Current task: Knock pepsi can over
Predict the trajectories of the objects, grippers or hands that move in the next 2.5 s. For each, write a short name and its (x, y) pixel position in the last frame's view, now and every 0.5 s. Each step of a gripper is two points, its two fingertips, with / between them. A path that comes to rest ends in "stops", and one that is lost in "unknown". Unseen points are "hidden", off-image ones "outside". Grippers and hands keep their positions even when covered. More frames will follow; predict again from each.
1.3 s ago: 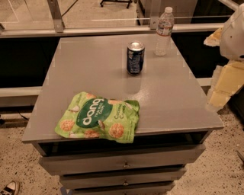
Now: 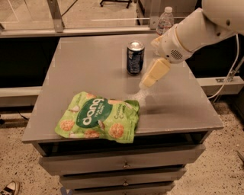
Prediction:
blue pepsi can: (135, 58) (133, 58) (126, 60) (114, 65) (98, 77) (99, 79)
robot gripper: (143, 87)/(153, 44) (127, 79)/(143, 42) (113, 75)/(132, 42) (94, 72)/(119, 42) (75, 69)/(106, 41) (80, 69)/(110, 42)

